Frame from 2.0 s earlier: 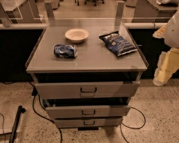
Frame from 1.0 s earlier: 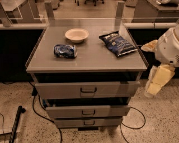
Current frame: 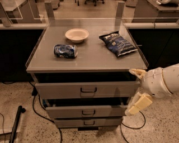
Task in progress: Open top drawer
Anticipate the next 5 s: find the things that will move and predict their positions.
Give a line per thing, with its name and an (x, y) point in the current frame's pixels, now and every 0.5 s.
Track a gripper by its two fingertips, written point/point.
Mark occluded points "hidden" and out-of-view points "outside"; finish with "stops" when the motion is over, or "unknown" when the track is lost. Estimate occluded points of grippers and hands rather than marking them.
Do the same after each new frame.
white gripper with yellow fingers: (129, 71)/(127, 114) (126, 72)/(124, 115) (124, 74)/(120, 114) (121, 75)/(117, 114) (118, 76)/(113, 113) (116, 76)/(111, 111) (114, 75)/(109, 109) (114, 75)/(108, 109) (112, 76)/(106, 109) (110, 77)/(105, 107) (109, 77)/(103, 104)

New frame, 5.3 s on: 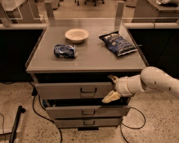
gray drawer with metal handle: (88, 89) (87, 91) (87, 94) (88, 96) (88, 97) (88, 98) (88, 97) (88, 97) (88, 99) (88, 101) (88, 103)
white gripper with yellow fingers: (108, 77)/(103, 101) (106, 83)/(103, 94) (105, 87)/(104, 94) (106, 90)/(105, 97) (107, 95)/(106, 101) (107, 95)/(106, 101) (108, 94)/(106, 101) (108, 93)/(106, 100) (108, 97)/(107, 103) (109, 101)/(108, 108) (110, 104)/(109, 111)

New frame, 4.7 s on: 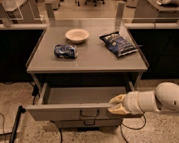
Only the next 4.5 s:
gray drawer with metal handle: (88, 102) (88, 104) (88, 104) (88, 104) (88, 104) (87, 107) (87, 112) stops
white gripper with yellow fingers: (109, 102)/(108, 109) (110, 105)/(109, 113) (111, 104)/(109, 115) (113, 98)/(109, 120) (114, 100)/(111, 119) (115, 109)/(114, 118) (117, 121)/(116, 128) (118, 120)/(117, 129) (120, 116)/(117, 129) (121, 114)/(117, 129)

